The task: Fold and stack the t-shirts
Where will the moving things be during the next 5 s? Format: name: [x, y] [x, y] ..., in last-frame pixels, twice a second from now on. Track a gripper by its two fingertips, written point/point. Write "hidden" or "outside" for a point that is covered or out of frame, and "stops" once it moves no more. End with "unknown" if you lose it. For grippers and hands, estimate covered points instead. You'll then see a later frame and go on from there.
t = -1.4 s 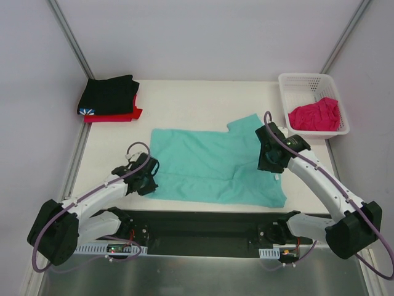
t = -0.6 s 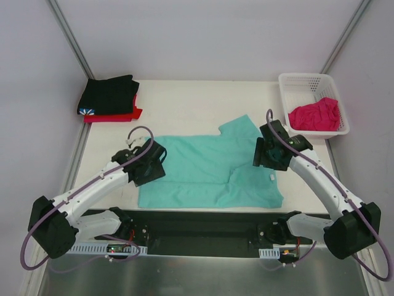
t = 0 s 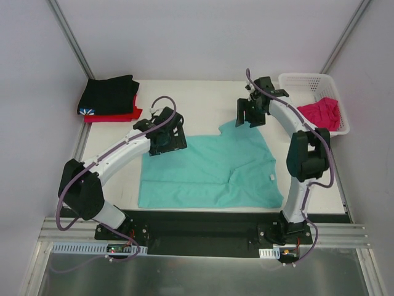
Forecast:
robot's left gripper: [159, 152]/[181, 147] [158, 148]/[180, 144] [160, 149]/[182, 145] [160, 149]/[182, 145] [160, 148]/[182, 144] [159, 148]/[181, 144] [151, 146]/[170, 137] [142, 139]/[158, 129] [143, 129]/[157, 120] [144, 138]/[157, 130] [147, 138]/[153, 134]
robot's right gripper: [237, 126]/[250, 126] [243, 111]/[254, 112] [240, 112]/[251, 114] [243, 113]/[253, 116] [240, 114]/[248, 118] [242, 120]/[242, 120] [245, 121]/[245, 121] [244, 117]/[244, 117] stops

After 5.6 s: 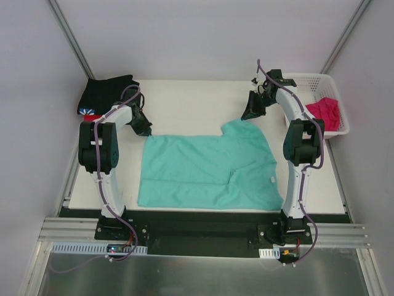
teal t-shirt: [211, 170] [211, 166] [211, 160] [211, 155] [211, 152] [209, 153] [209, 159] [208, 164] stops
robot's left gripper: [150, 135]/[151, 134] [149, 135]/[149, 134] [149, 126]/[149, 125] [150, 123]/[150, 122] [147, 115]/[148, 115] [144, 124]/[145, 124] [144, 129]/[144, 129] [142, 140]/[143, 140] stops
robot's right gripper: [242, 119]/[242, 119] [243, 109]/[243, 109] [243, 108]/[243, 108] [247, 100]/[247, 100] [248, 98]/[248, 98] [248, 113]/[248, 113] [255, 126]/[255, 126] [262, 143]/[262, 143] [259, 158]/[259, 158] [255, 166]/[255, 166] [246, 174]/[254, 173]

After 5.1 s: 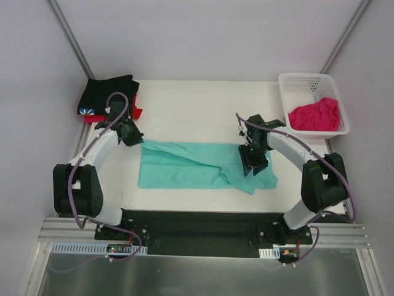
robot's left gripper: [141, 141]/[142, 140] [140, 145]/[146, 141] [132, 139]/[146, 130] [163, 150]/[177, 145] [162, 165]/[175, 161] [166, 172]/[177, 169] [181, 184]/[192, 182] [193, 184]/[204, 183] stops
robot's right gripper: [246, 175]/[253, 174] [240, 168]/[247, 167] [236, 166]/[242, 165] [233, 159]/[239, 159] [245, 161]/[251, 161] [243, 149]/[248, 149] [228, 133]/[234, 134] [226, 132]/[232, 134] [241, 126]/[248, 127] [246, 127]/[253, 129] [249, 122]/[250, 122]

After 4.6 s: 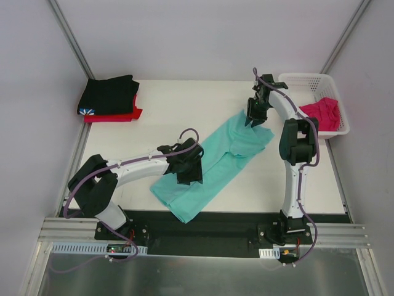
robot's left gripper: [191, 183]/[202, 182] [190, 184]/[201, 182] [192, 182]/[202, 181] [190, 183]/[201, 182] [189, 184]/[199, 183] [173, 167]/[184, 164] [165, 172]/[174, 168] [165, 178]/[174, 175] [170, 183]/[178, 180] [171, 184]/[179, 181] [169, 188]/[176, 185]
robot's right gripper: [247, 125]/[252, 126] [249, 121]/[250, 121] [247, 131]/[247, 131] [254, 127]/[254, 127] [248, 123]/[255, 124] [237, 149]/[243, 149] [236, 172]/[239, 172] [250, 164]/[251, 164] [259, 160]/[260, 160] [270, 153]/[270, 153] [266, 146]/[266, 146]

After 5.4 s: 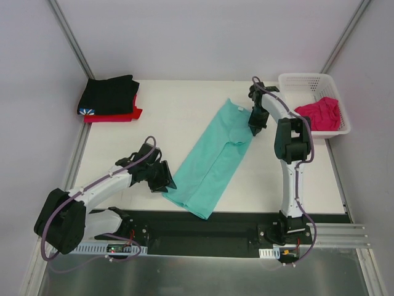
robot's left gripper: [168, 190]/[176, 187] [170, 193]/[178, 191] [161, 184]/[169, 180] [167, 186]/[174, 183] [182, 191]/[189, 190] [196, 194]/[203, 192] [201, 193]/[208, 192] [193, 188]/[208, 186] [172, 178]/[187, 175] [180, 188]/[193, 186] [182, 202]/[194, 200]
robot's right gripper: [255, 135]/[255, 135] [250, 132]/[250, 132] [249, 131]/[249, 131] [249, 131]/[249, 131] [245, 128]/[245, 128] [236, 121]/[237, 121] [233, 118]/[233, 118] [238, 114]/[242, 117] [252, 128]/[255, 130] [251, 174]/[255, 175] [248, 192]/[252, 192]

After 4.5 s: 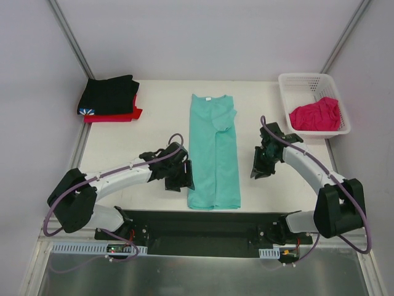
robot's left gripper: [181, 189]/[193, 188] [183, 202]/[195, 200] [186, 204]/[197, 202] [187, 205]/[198, 203] [192, 205]/[198, 204] [193, 206]/[195, 205] [193, 206]/[195, 206] [194, 206]/[195, 206] [195, 205]/[196, 205] [196, 206]/[197, 205] [190, 205]/[191, 204]
robot's right gripper: [251, 176]/[255, 177] [248, 192]/[251, 193] [242, 195]/[245, 196] [239, 198]/[243, 199] [238, 199]/[242, 200] [235, 200]/[241, 201] [235, 200]/[240, 201] [235, 203]/[241, 204] [235, 205]/[239, 206] [234, 205]/[234, 205] [238, 204]/[238, 204]

